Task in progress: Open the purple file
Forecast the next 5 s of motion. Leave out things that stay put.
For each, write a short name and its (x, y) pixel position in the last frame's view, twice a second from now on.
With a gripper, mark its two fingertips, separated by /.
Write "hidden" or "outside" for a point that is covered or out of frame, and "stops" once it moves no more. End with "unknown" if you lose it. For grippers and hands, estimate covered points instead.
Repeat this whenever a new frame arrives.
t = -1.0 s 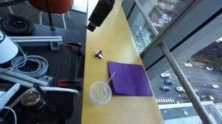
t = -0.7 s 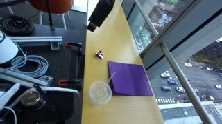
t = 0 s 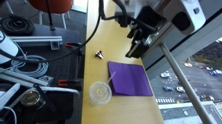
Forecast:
purple file folder: (129, 79) (129, 79) (129, 79) (129, 79) (129, 79) (129, 79) (130, 78) (130, 79) (132, 80) (134, 82) (134, 82)
gripper: (127, 57)/(128, 39) (139, 79)/(140, 60) (133, 96)/(136, 78) (126, 94)/(129, 78) (120, 96)/(123, 80) (117, 94)/(120, 81) (118, 89)/(119, 84) (128, 84)/(128, 83) (134, 83)/(134, 83) (135, 75)/(135, 75) (135, 66)/(135, 65)

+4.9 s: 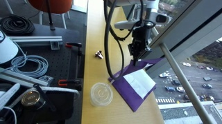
purple file folder: (134, 82) (134, 80) (133, 76) (132, 74) (131, 75) (131, 75) (131, 76) (130, 77) (129, 79) stops
gripper: (136, 66)/(136, 66) (129, 60)/(129, 60) (123, 52)/(123, 52) (119, 47)/(118, 47) (116, 41)/(116, 41) (117, 41)/(117, 41) (117, 43)/(117, 43) (122, 41)/(120, 39) (129, 29)/(126, 22) (133, 31)/(130, 20) (141, 38)/(137, 23)

